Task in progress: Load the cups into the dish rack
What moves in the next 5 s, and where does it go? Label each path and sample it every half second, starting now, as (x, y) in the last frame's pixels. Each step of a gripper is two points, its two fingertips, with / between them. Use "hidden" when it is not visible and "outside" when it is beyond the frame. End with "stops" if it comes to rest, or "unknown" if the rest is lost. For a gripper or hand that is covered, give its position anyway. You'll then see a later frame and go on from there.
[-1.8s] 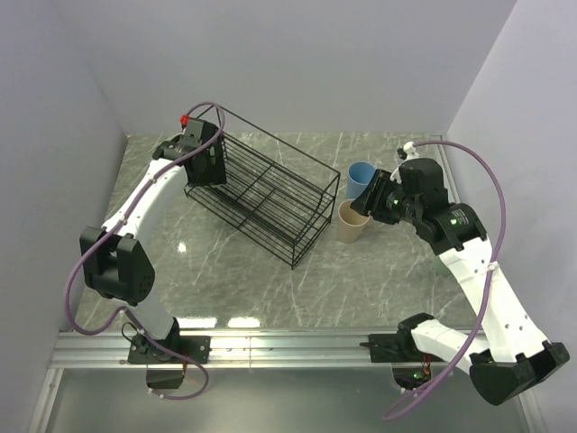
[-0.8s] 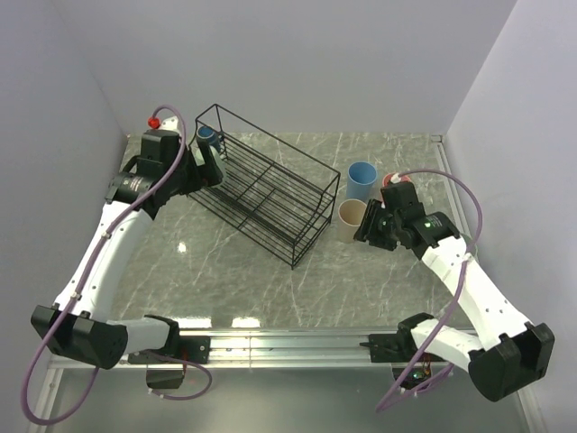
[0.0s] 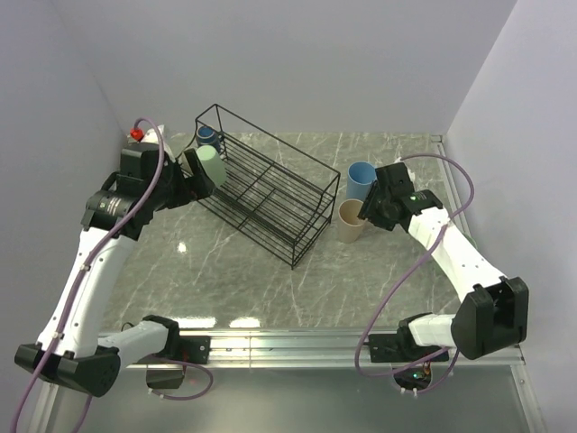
beige cup: (352, 221) (347, 221) (363, 192) (329, 174) (316, 167) (312, 170) (313, 171) (266, 145) (245, 164) (243, 175) (240, 168)
robot's left gripper: (180, 195)/(213, 185) (177, 200)/(210, 189) (191, 193)/(221, 182) (249, 181)/(254, 171) (284, 183)/(285, 175) (286, 174)/(283, 167) (293, 177)/(292, 172) (247, 147)/(256, 140) (215, 162)/(237, 158) (223, 173)/(246, 173) (224, 159)/(247, 160)
robot's right gripper: (362, 217)/(375, 223) (365, 222)/(367, 223) (378, 205)/(378, 205) (352, 174)/(352, 174) (335, 170)/(335, 170) (330, 176)/(330, 176) (327, 177)/(327, 177) (337, 176)/(345, 185) (357, 198)/(369, 208) (358, 204)/(371, 213) (360, 205)/(373, 214)

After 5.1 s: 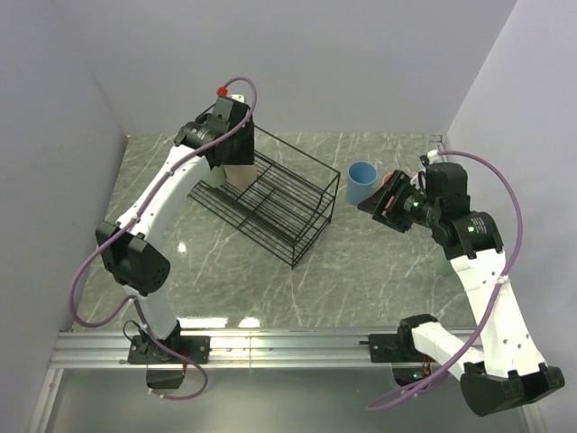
salmon pink cup: (394, 195) (394, 195) (394, 195) (394, 195) (394, 195) (395, 194) (395, 182) (389, 161) (355, 170) (330, 182) (320, 187)
robot's left gripper: (223, 159)/(246, 159) (214, 157)/(247, 157) (212, 142)/(247, 141) (187, 154)/(225, 146) (183, 195)/(217, 184) (180, 210)/(213, 197) (173, 217)/(207, 203) (200, 199)/(232, 188) (272, 188)/(282, 180) (299, 196)/(306, 190) (305, 196)/(311, 190)
robot's right gripper: (360, 205)/(373, 214) (360, 205)/(374, 214) (364, 204)/(379, 213) (369, 184)/(385, 193) (383, 170)/(393, 176) (383, 177)/(392, 181) (387, 181)/(388, 181) (403, 134)/(403, 135) (354, 166)/(354, 167) (341, 167)/(341, 168) (330, 177)/(330, 177)

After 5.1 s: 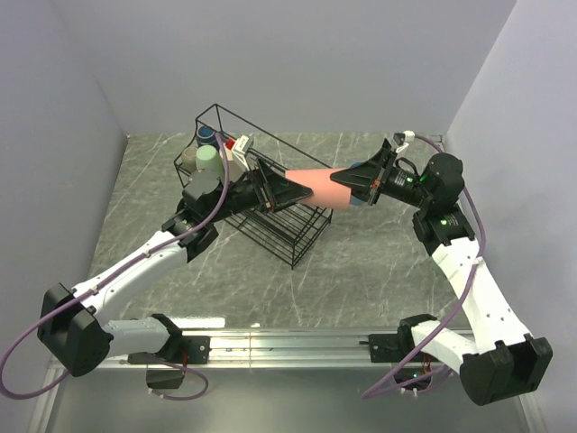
salmon pink cup: (319, 188) (318, 191) (306, 177) (268, 155) (250, 182) (244, 184) stops
light blue cup: (361, 182) (361, 182) (361, 182) (361, 182) (361, 182) (361, 182) (361, 182) (361, 182) (361, 182) (360, 182) (364, 170)
robot's left gripper: (305, 195)/(311, 190) (304, 195)/(312, 187) (295, 177)/(305, 172) (245, 155)/(268, 152) (230, 181)/(254, 179) (223, 178)/(247, 178) (214, 178)/(248, 178) (210, 150)/(247, 146) (189, 164)/(225, 156) (187, 174)/(223, 165) (203, 171)/(238, 163)
robot's right gripper: (330, 177)/(330, 177) (330, 182)/(330, 182) (330, 176)/(332, 191) (355, 198)/(368, 211) (358, 206)/(373, 218) (362, 208)/(377, 220) (365, 207)/(382, 219) (363, 192)/(381, 204) (362, 171)/(378, 182) (370, 174)/(378, 179) (379, 180)/(379, 180)

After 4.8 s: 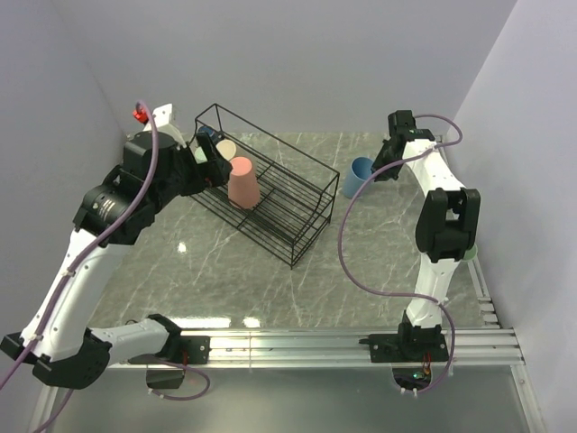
light blue cup: (359, 178) (370, 160) (373, 148) (351, 151) (341, 152) (327, 153) (324, 155) (309, 142) (283, 156) (271, 180) (271, 185)
robot's left gripper: (194, 174)/(230, 165) (217, 164)/(250, 157) (264, 156)/(287, 153) (287, 170)/(296, 163) (294, 164)/(294, 156) (308, 167)/(307, 159) (304, 157)/(301, 150) (294, 150)/(296, 144) (245, 150)/(263, 149) (256, 171)/(279, 175) (250, 176)/(274, 180)
robot's right gripper: (375, 180)/(375, 180) (394, 159)/(394, 159) (395, 159)/(395, 159) (366, 168)/(366, 168) (361, 163)/(361, 163) (346, 164)/(346, 164) (342, 167)/(342, 167) (342, 161)/(345, 179) (375, 178)/(389, 195) (375, 186)/(390, 203) (375, 189)/(391, 205)

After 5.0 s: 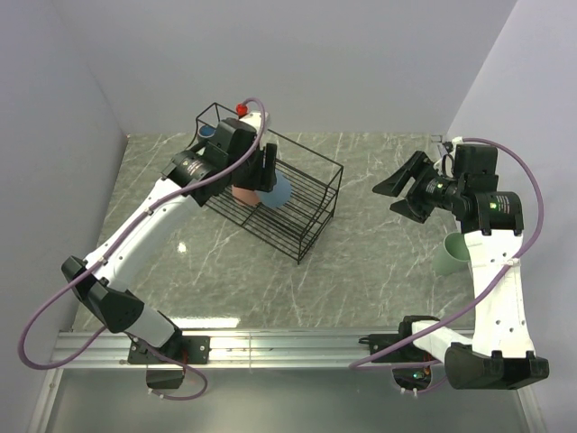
large green cup: (453, 253) (453, 253) (453, 253) (453, 253) (453, 253) (453, 252) (432, 187) (377, 165) (332, 157) (326, 155) (307, 161)
robot's left gripper: (251, 176)/(274, 180) (256, 178)/(284, 185) (258, 160)/(292, 168) (252, 176)/(286, 179) (262, 192)/(293, 194) (263, 195)/(294, 195) (272, 192)/(303, 190) (304, 173)/(317, 162) (310, 158)/(311, 146) (303, 150)/(303, 142) (270, 137)/(282, 132)
robot's right gripper: (375, 189)/(391, 205) (374, 191)/(390, 208) (384, 195)/(403, 211) (429, 190)/(453, 205) (442, 230)/(461, 245) (448, 245)/(448, 245) (427, 169)/(427, 169) (368, 147)/(368, 147) (346, 150)/(346, 150) (342, 150)/(342, 150) (370, 152)/(382, 172)

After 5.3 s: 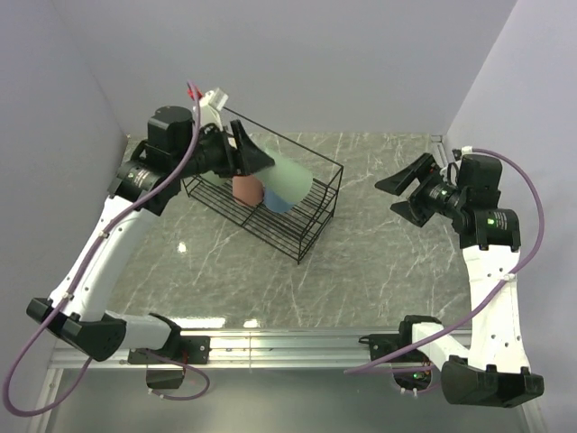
large green cup: (283, 175) (288, 193) (287, 201) (294, 200) (295, 200) (292, 203) (295, 202) stops
robot's left gripper: (256, 162)/(273, 161) (267, 179)/(289, 182) (267, 186)/(290, 189) (279, 183)/(303, 189) (283, 185)/(307, 193) (279, 189)/(304, 196) (285, 185)/(310, 193) (284, 185)/(319, 196) (283, 170)/(320, 178) (207, 183)/(247, 182) (188, 208)/(223, 199)
robot's right gripper: (378, 184)/(392, 205) (382, 196)/(398, 216) (383, 206)/(400, 226) (382, 211)/(399, 230) (383, 211)/(399, 230) (381, 211)/(398, 230) (381, 213)/(397, 231) (379, 216)/(396, 234) (379, 216)/(395, 234) (374, 212)/(387, 222) (376, 242)/(391, 244)

